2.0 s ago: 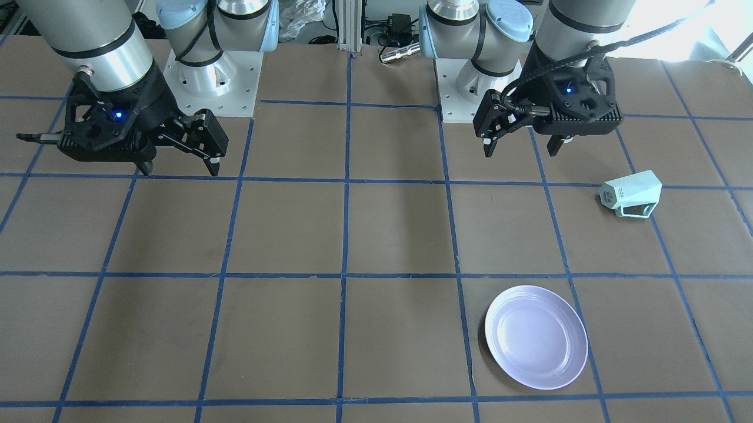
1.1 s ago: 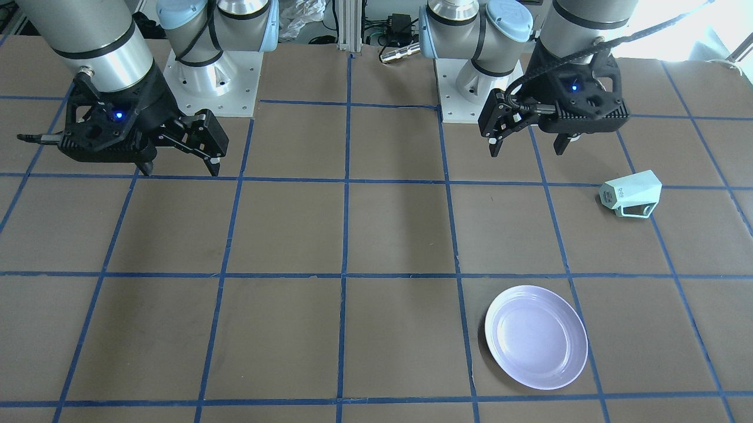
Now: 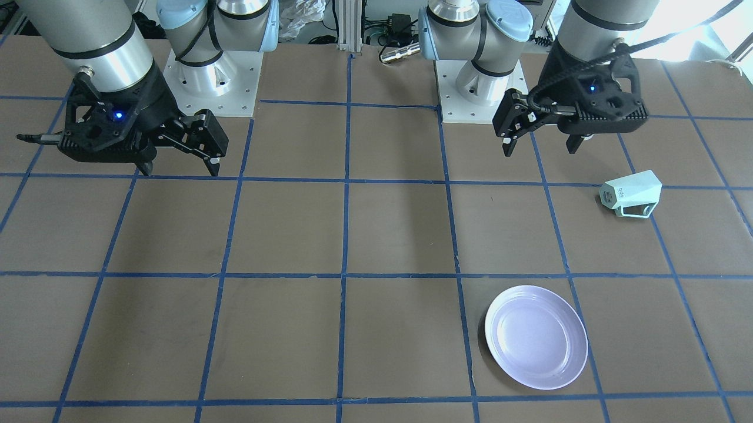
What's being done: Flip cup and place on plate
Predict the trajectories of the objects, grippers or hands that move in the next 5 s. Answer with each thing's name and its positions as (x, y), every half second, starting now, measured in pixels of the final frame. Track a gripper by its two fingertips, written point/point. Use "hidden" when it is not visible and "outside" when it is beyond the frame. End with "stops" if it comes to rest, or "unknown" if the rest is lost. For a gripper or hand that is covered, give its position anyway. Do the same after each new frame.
robot's left gripper: (568, 150)/(509, 153) (631, 141)/(576, 140) (687, 139)/(636, 132) (710, 131)/(665, 127) (726, 123)/(687, 125) (730, 134)/(697, 141) (717, 152)/(688, 159) (704, 181)/(681, 185) (687, 176)/(676, 174) (668, 177)/(661, 171) (650, 183)/(648, 173)

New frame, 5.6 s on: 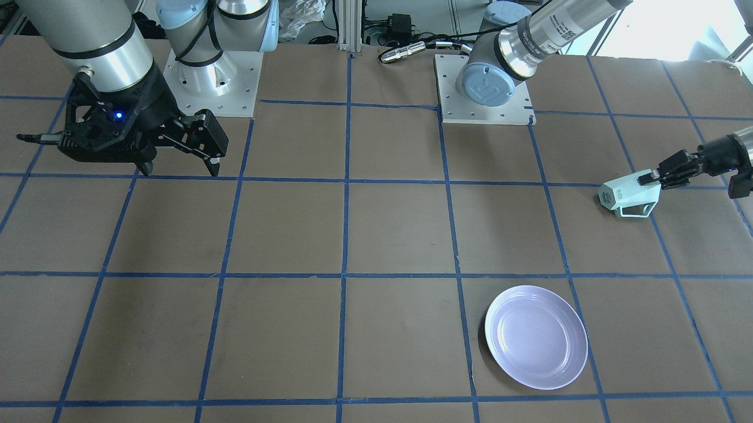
mint green faceted cup: (631, 193) (645, 196) (660, 199) (674, 202) (646, 238) (615, 277) (590, 299) (569, 314) (550, 326) stops
robot's left gripper: (639, 186)/(638, 181) (643, 183)/(643, 181) (675, 183)/(675, 181) (678, 192)/(676, 190) (639, 222)/(636, 221) (605, 262)/(601, 261) (572, 292)/(568, 291) (553, 311)/(549, 309) (540, 314)/(536, 312) (530, 313)/(525, 311) (546, 315)/(514, 303)

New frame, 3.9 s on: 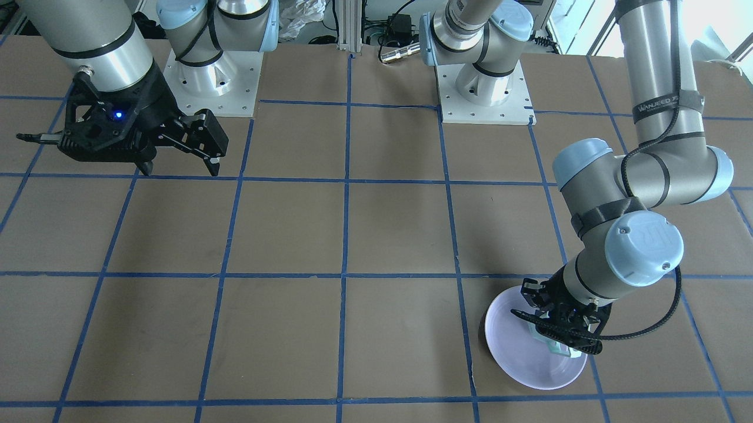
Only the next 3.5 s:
robot's left gripper: (542, 314)/(538, 312) (530, 313)/(526, 311) (543, 316)/(515, 305) (560, 292)/(509, 279) (547, 237)/(492, 232) (543, 172)/(487, 172) (541, 146)/(485, 147) (541, 143)/(485, 143)

